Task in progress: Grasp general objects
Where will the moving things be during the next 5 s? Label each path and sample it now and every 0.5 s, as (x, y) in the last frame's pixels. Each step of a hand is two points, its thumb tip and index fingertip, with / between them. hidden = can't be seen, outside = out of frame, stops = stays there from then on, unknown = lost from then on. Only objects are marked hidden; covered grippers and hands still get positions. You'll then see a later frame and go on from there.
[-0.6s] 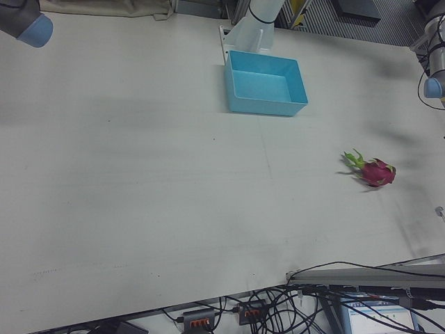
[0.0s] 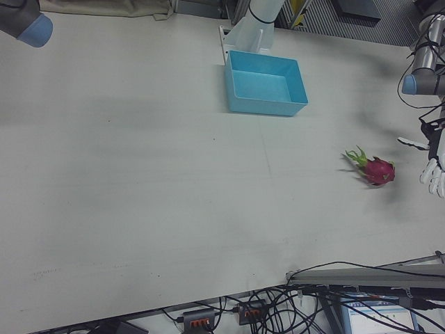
pink dragon fruit: (375, 169) (375, 169) (375, 169) (376, 169) (376, 169) (375, 168) (368, 163) (347, 143) (320, 116) (293, 89) (285, 76)
white five-fingered robot hand: (398, 139)/(422, 182) (388, 144)/(407, 185) (378, 149)/(392, 188) (374, 152)/(384, 189) (374, 153)/(381, 186) (373, 153)/(377, 183) (366, 151)/(368, 180) (348, 133)/(345, 161) (324, 106)/(315, 134) (301, 80)/(285, 108) (295, 67)/(275, 95)

